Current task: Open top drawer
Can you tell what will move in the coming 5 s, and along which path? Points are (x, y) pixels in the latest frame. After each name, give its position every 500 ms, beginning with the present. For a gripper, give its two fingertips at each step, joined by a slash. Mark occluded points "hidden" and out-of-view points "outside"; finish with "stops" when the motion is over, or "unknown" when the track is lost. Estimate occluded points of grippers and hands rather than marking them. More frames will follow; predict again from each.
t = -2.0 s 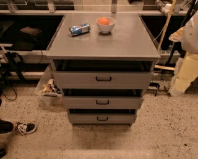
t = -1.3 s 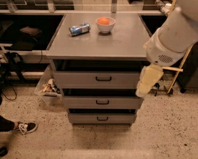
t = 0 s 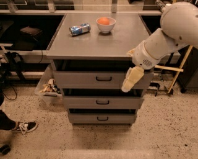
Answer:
robot gripper with yellow fingers: (124, 90)/(127, 53) (122, 88)/(124, 52) (118, 92)/(121, 56) (105, 99)/(110, 63) (100, 102)/(105, 67) (102, 96)/(108, 66) (102, 94)/(108, 66) (102, 94)/(107, 68) (102, 92)/(106, 72) (103, 88)/(104, 79) (103, 88)/(104, 80)

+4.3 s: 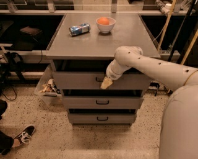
gray drawer with black handle: (103, 75) (103, 76) (103, 77) (103, 77) (103, 78) (103, 78) (103, 79) (103, 80) (103, 81) stops
robot gripper with yellow fingers: (102, 88)/(105, 78) (103, 88)/(104, 80) (103, 88)/(104, 81) (103, 88)/(105, 81) (104, 90)/(105, 82) (104, 91)/(105, 83) (104, 92)/(105, 84) (104, 94)/(105, 86) (104, 97)/(105, 88) (104, 98)/(105, 89) (104, 99)/(105, 90)

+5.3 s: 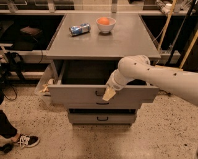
gray drawer with black handle: (104, 82) (104, 83) (104, 84) (104, 85) (104, 84) (104, 85) (104, 87) (104, 87) (103, 87) stops
robot gripper with yellow fingers: (104, 100)/(105, 91) (104, 102)/(105, 93) (105, 103)/(105, 94) (104, 105)/(105, 96) (105, 105)/(105, 96) (105, 106)/(105, 97) (105, 109)/(106, 99) (105, 109)/(106, 99) (105, 110)/(106, 100) (105, 111)/(106, 101) (105, 113)/(106, 103)

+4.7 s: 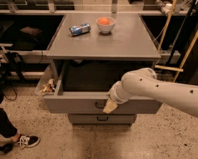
gray drawer with black handle: (103, 88) (103, 89) (103, 90) (103, 90) (103, 91) (103, 92) (103, 93) (103, 93) (103, 92) (103, 91) (103, 90)
robot gripper with yellow fingers: (105, 112)/(106, 102) (105, 114)/(106, 103) (105, 115)/(106, 104) (105, 116)/(106, 105) (105, 117)/(106, 106) (105, 120)/(106, 108) (105, 122)/(106, 110) (105, 121)/(106, 109) (105, 121)/(107, 107) (105, 122)/(109, 101) (106, 126)/(115, 89)

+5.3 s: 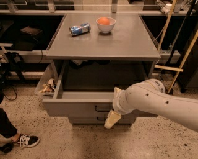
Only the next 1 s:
robot gripper with yellow fingers: (107, 127)/(116, 88) (126, 122)/(141, 77) (159, 107)/(187, 54)

